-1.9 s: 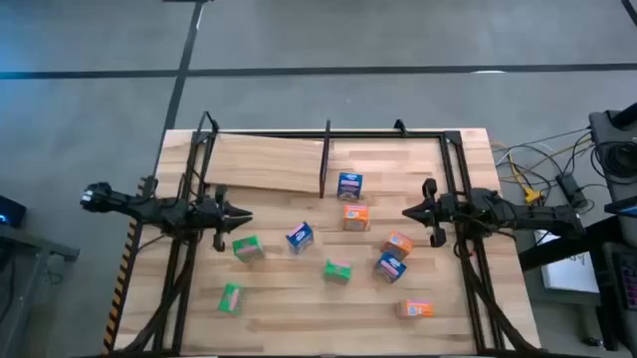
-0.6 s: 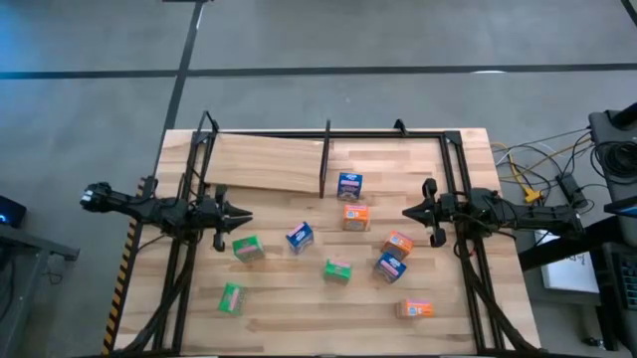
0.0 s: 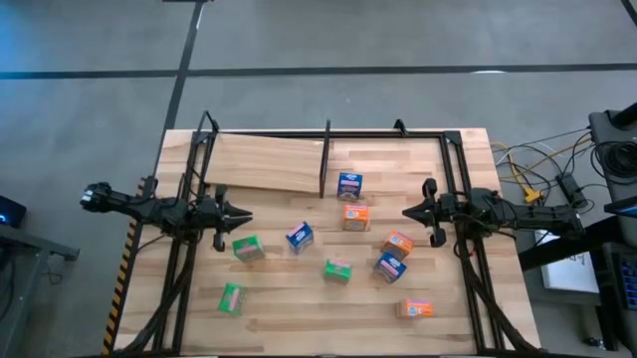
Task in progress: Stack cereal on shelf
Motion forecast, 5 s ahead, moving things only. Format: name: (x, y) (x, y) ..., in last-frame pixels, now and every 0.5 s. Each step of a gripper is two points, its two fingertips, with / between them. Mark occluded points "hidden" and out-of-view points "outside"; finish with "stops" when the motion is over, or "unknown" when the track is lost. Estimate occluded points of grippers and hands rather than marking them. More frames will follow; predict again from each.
robot's left gripper: (253, 215)/(253, 218) (240, 201)/(240, 203) (220, 179)/(220, 182) (244, 183)/(244, 186) (264, 186)/(265, 189) (260, 229)/(261, 232) (247, 237)/(251, 251) (245, 234)/(249, 251) (247, 234)/(251, 251) (248, 238)/(251, 252) (252, 240)/(253, 251)
robot's right gripper: (400, 216)/(400, 216) (402, 211)/(402, 211) (407, 199)/(407, 199) (421, 188)/(421, 188) (433, 178)/(433, 178) (435, 176)/(435, 176) (426, 178)/(426, 178) stops

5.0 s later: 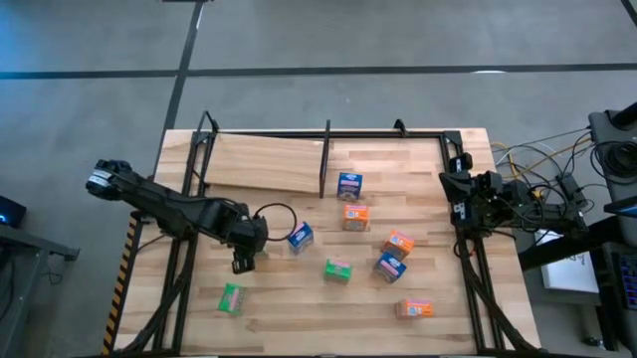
green cereal box: (252, 247) (272, 208) (264, 161) (252, 157) (249, 156) (246, 151) (245, 147) (242, 147) stops
robot's left gripper: (252, 240)/(253, 251) (264, 199)/(263, 211) (259, 154)/(259, 165) (253, 151)/(251, 162) (251, 149)/(249, 159) (248, 141)/(248, 152) (246, 138)/(246, 148) (247, 137)/(248, 150) (243, 128)/(245, 143) (259, 137)/(265, 149) (252, 143)/(259, 152)

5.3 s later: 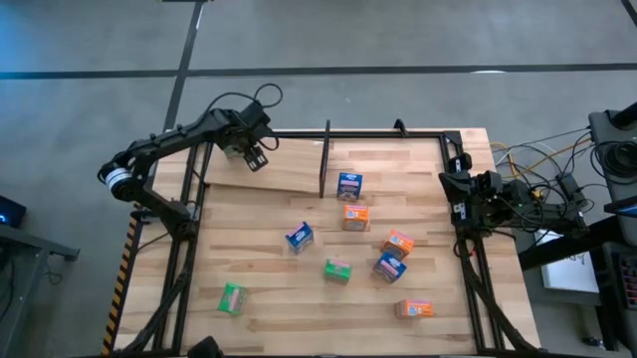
robot's left gripper: (249, 143)/(255, 152) (240, 154)/(243, 163) (239, 155)/(239, 155) (231, 146)/(231, 146) (228, 145)/(228, 145) (248, 156)/(248, 156) (247, 139)/(247, 139) (245, 138)/(245, 138) (237, 159)/(237, 159) (229, 152)/(229, 152) (231, 148)/(231, 148)

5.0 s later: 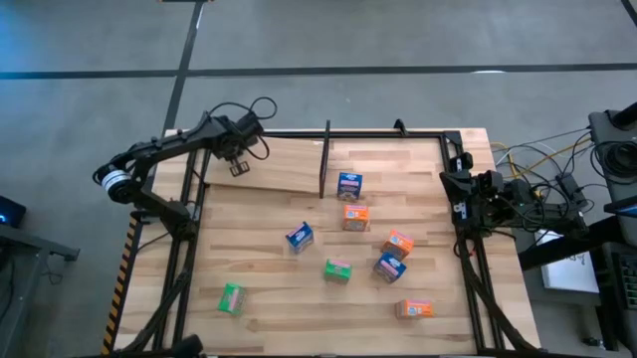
robot's left gripper: (231, 148)/(231, 148) (229, 145)/(229, 145) (229, 148)/(229, 148) (229, 145)/(229, 145) (231, 143)/(231, 143) (225, 143)/(225, 143) (225, 143)/(225, 143) (222, 141)/(222, 141) (224, 146)/(224, 146) (269, 182)/(269, 182) (287, 213)/(287, 213)
robot's right gripper: (427, 177)/(427, 177) (427, 177)/(427, 177) (427, 177)/(427, 177) (427, 177)/(427, 177) (427, 177)/(427, 177) (427, 177)/(427, 177) (427, 177)/(427, 177) (428, 177)/(428, 177) (428, 177)/(428, 177) (425, 178)/(425, 178) (420, 195)/(420, 195)

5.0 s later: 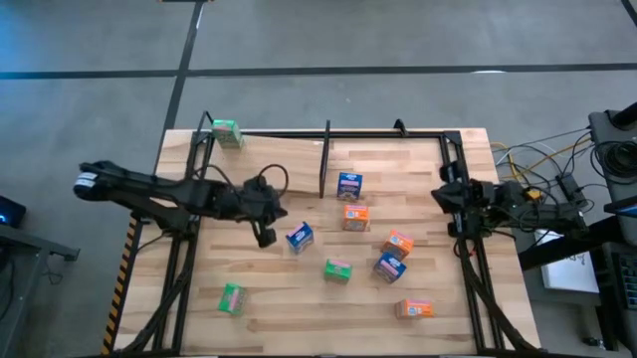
blue cereal box: (300, 238) (300, 238) (300, 238) (300, 238) (300, 238) hidden hidden hidden hidden (291, 157) (288, 148)
robot's left gripper: (287, 213)/(287, 213) (291, 226)/(291, 226) (293, 232)/(297, 241) (292, 224)/(302, 239) (294, 225)/(304, 239) (296, 227)/(305, 240) (297, 231)/(303, 239) (293, 238)/(293, 248) (289, 208)/(287, 218) (284, 169)/(282, 178) (291, 138)/(291, 147)

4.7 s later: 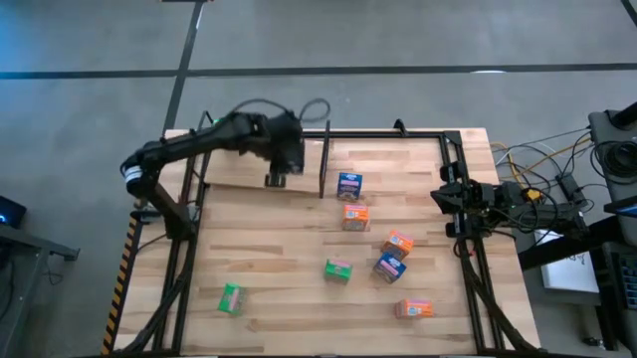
blue cereal box: (291, 157) (287, 141) (271, 136) stops
robot's left gripper: (292, 155)/(291, 164) (285, 134)/(285, 143) (270, 129)/(270, 137) (267, 132)/(266, 140) (266, 130)/(266, 138) (266, 128)/(266, 139) (266, 127)/(266, 140) (263, 120)/(265, 133) (276, 132)/(279, 142) (272, 110)/(276, 117) (268, 110)/(269, 110)

